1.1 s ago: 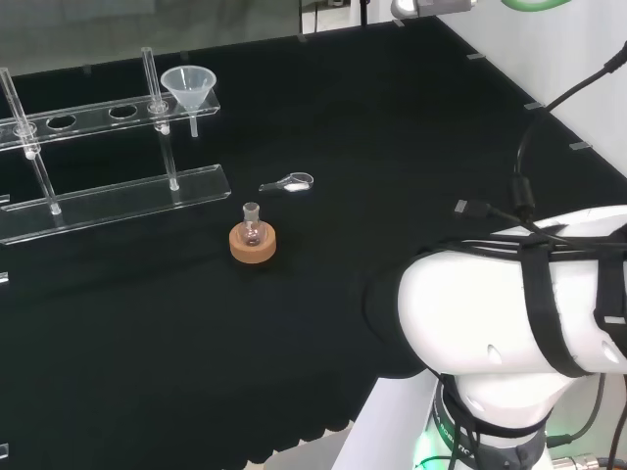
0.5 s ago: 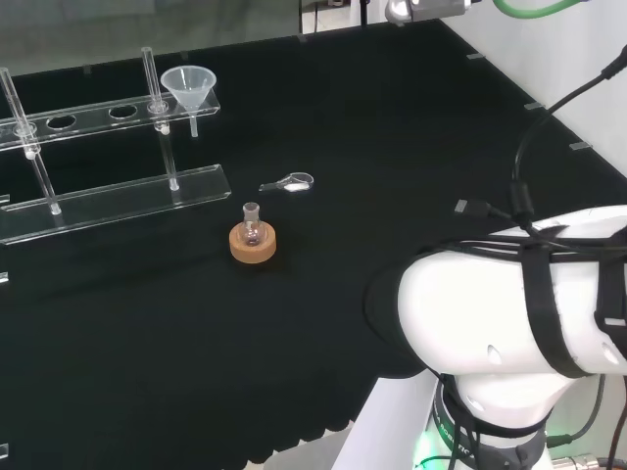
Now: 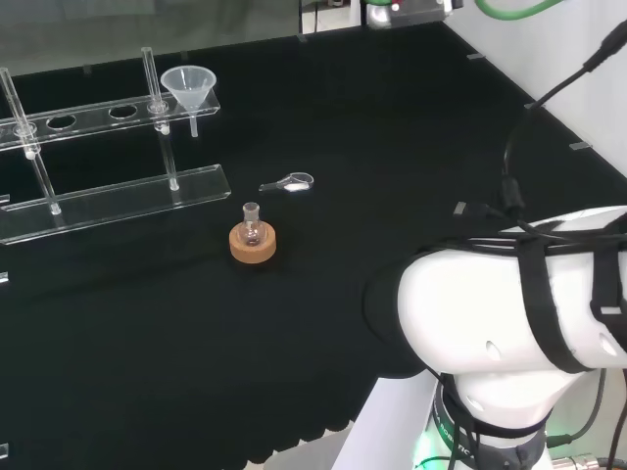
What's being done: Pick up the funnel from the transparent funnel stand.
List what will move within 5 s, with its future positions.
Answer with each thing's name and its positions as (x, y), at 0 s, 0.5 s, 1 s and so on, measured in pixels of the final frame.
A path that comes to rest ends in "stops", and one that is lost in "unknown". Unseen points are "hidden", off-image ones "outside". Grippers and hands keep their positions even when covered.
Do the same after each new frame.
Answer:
robot's hand: outside outside outside (191, 10) (169, 32) (164, 55) (169, 70) (171, 81) (184, 89) (189, 94) (192, 83)

